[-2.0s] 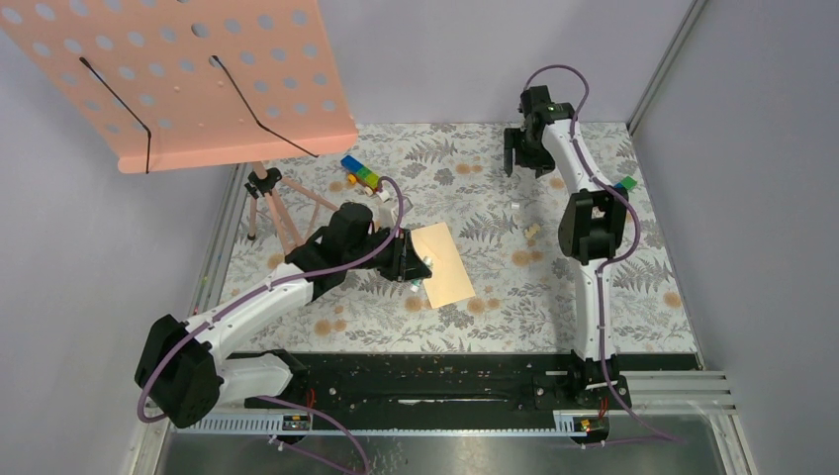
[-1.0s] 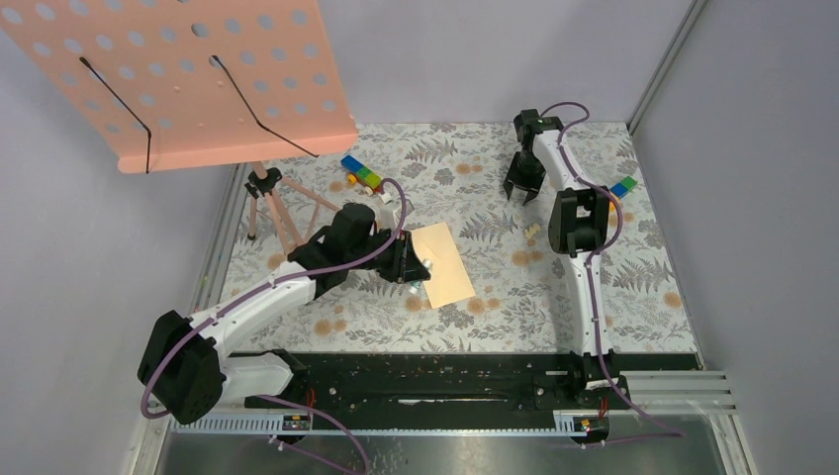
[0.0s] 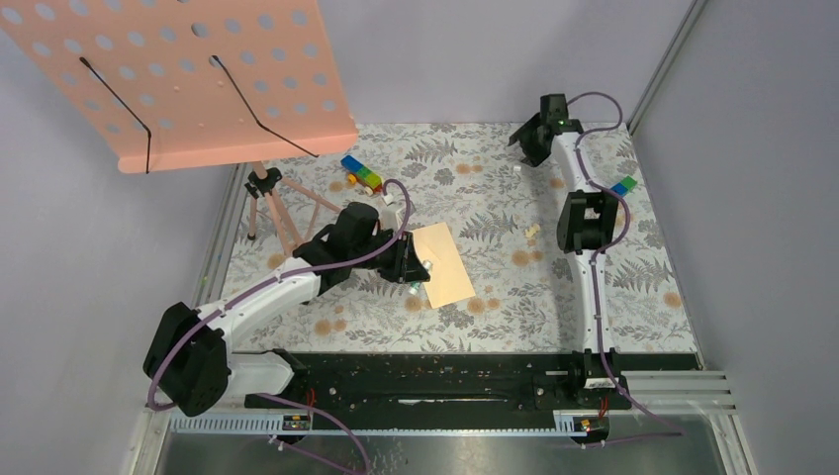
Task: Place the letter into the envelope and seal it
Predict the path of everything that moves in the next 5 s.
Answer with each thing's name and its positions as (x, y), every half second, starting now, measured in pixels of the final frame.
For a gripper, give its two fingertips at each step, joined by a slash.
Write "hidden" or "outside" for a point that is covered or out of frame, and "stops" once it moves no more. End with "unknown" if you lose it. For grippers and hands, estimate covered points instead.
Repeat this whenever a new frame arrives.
small white cap: (516, 168) (516, 168) (516, 168) (527, 187) (529, 192) (530, 195) (530, 196) (530, 196) (521, 226) (513, 259) (510, 272)
robot's right gripper: (509, 145)/(522, 160) (501, 143)/(511, 160) (501, 146)/(513, 162) (527, 151)/(552, 163) (517, 184)/(543, 192) (518, 194)/(537, 196) (525, 197)/(538, 199) (525, 196)/(533, 197) (514, 201)/(522, 201) (511, 268)/(519, 266) (506, 271)/(513, 269)

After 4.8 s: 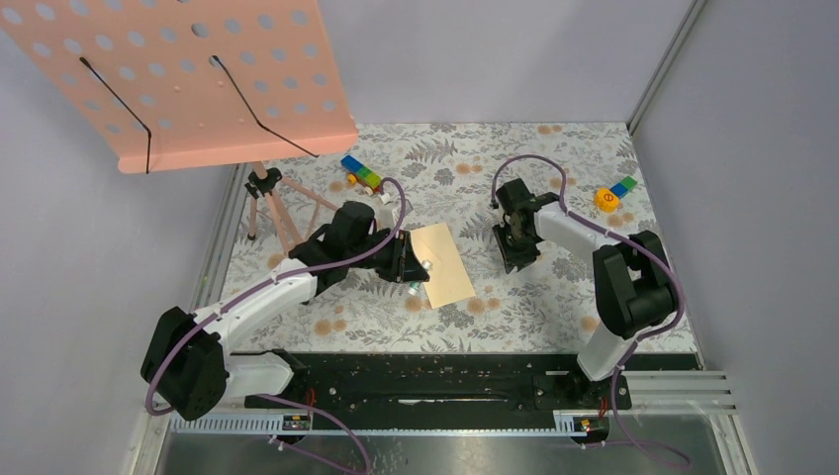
small white cap: (513, 270) (506, 277) (504, 273) (502, 270) (502, 270) (502, 270) (502, 270) (502, 270) (494, 260) (484, 249) (477, 245)
robot's right gripper: (508, 271)/(516, 269) (501, 279)/(509, 276) (495, 282)/(515, 275) (484, 245)/(520, 250) (486, 236)/(512, 264) (495, 248)/(512, 273) (499, 262)/(513, 283) (501, 265)/(510, 280) (504, 269)/(507, 274) (487, 244)/(490, 249) (473, 246)/(476, 252)

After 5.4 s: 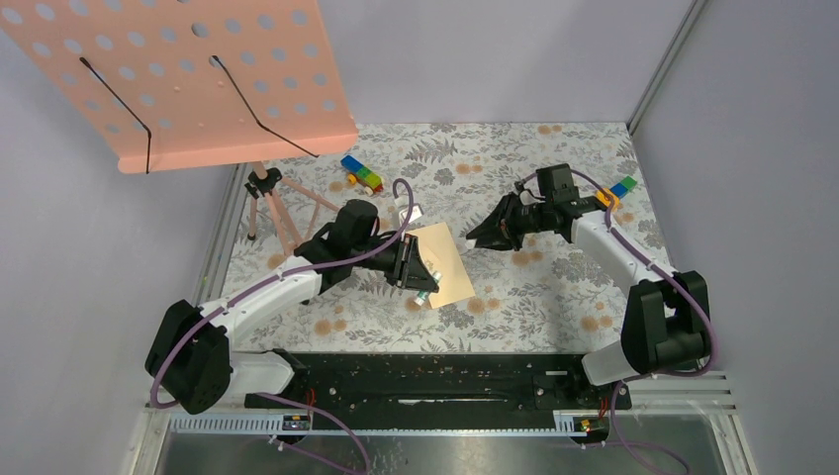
small white cap: (471, 243) (499, 274) (493, 278) (492, 280) (495, 283) (498, 287) (501, 283) (504, 276) (505, 261) stops
robot's left gripper: (435, 285)/(438, 287) (422, 275)/(426, 276) stops
robot's right gripper: (468, 238)/(471, 243) (502, 271)/(508, 274) (488, 276)/(496, 276) (485, 282)/(499, 279) (479, 280)/(501, 277) (488, 295)/(511, 292) (495, 290)/(518, 287) (494, 280)/(518, 279) (490, 264)/(514, 266) (491, 253)/(513, 255) (499, 259)/(521, 263)

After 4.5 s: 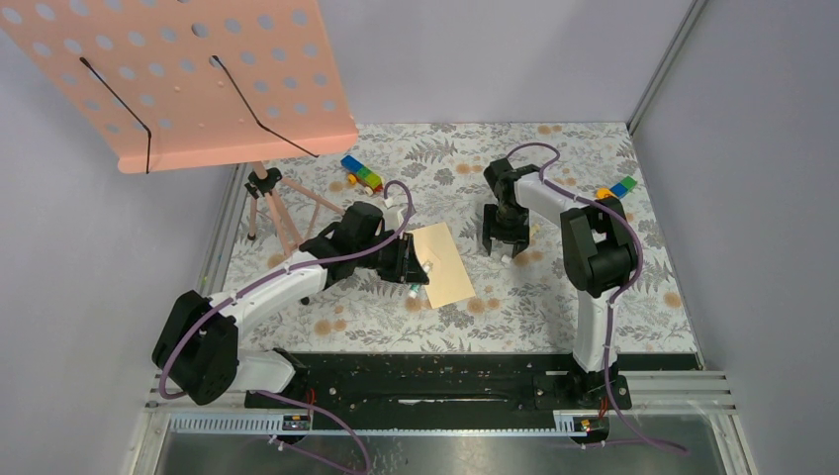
small white cap: (505, 260) (505, 260) (507, 264) (492, 264) (484, 265) (485, 266) (486, 267) (482, 264) stops
robot's right gripper: (491, 253)/(513, 255) (499, 260)/(520, 264) (506, 264)/(514, 266) (484, 263)/(491, 261) (479, 266)/(487, 259) (477, 268)/(489, 257) (478, 255)/(504, 256) (473, 258)/(487, 274) (476, 254)/(486, 269) (477, 260)/(485, 270) (480, 264)/(484, 270)

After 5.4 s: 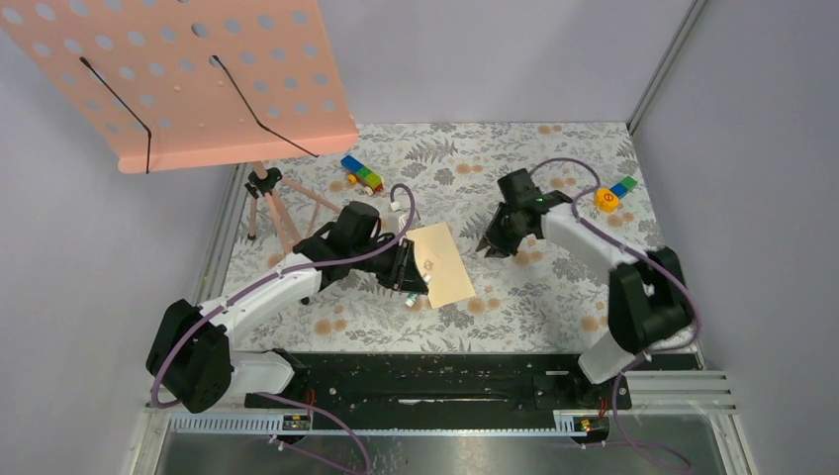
green and white glue stick: (417, 290) (438, 268) (444, 254) (445, 253) (444, 255) (445, 256) (446, 258) (445, 256) (443, 256) (435, 252) (433, 244)
small white cap: (480, 255) (464, 224) (455, 228) (452, 235) (452, 237) (451, 239) (454, 241) (453, 241) (449, 241) (440, 237) (438, 229)
robot's left gripper: (424, 288)/(427, 290) (447, 261)/(449, 262) (454, 246)/(455, 247) (455, 247)/(456, 248) (454, 249)/(455, 250) (453, 251)/(455, 251) (455, 253)/(456, 253) (456, 251)/(457, 251) (454, 250)/(455, 250) (444, 243)/(446, 242) (442, 236)/(444, 235)
robot's right gripper: (479, 250)/(485, 254) (463, 218)/(467, 221) (454, 219)/(457, 222) (451, 223)/(454, 226) (451, 222)/(453, 226) (450, 227)/(453, 230) (452, 232)/(455, 234) (450, 235)/(453, 236) (444, 235)/(448, 237) (434, 230)/(438, 232) (432, 224)/(436, 226)

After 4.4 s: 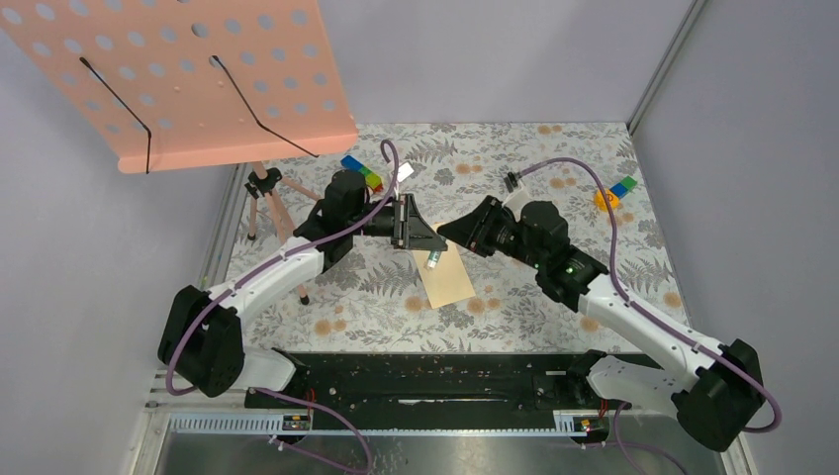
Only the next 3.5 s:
green and white glue stick: (435, 253) (433, 245) (433, 235) (431, 230) (445, 233) (428, 240) (403, 248) (387, 253)
small white cap: (440, 237) (439, 230) (439, 217) (437, 211) (451, 214) hidden hidden hidden
robot's left gripper: (446, 244)/(448, 244) (442, 236)/(444, 236) (443, 234)/(444, 234) (439, 217)/(441, 217) (458, 226)/(462, 226) (411, 236)/(417, 236) (386, 244)/(395, 246) (371, 244)/(399, 252)
robot's right gripper: (436, 231)/(440, 233) (432, 224)/(436, 226) (435, 222)/(439, 224) (452, 241)/(474, 244) (539, 237)/(570, 253) (537, 250)/(569, 267) (525, 249)/(556, 265) (526, 247)/(561, 263)

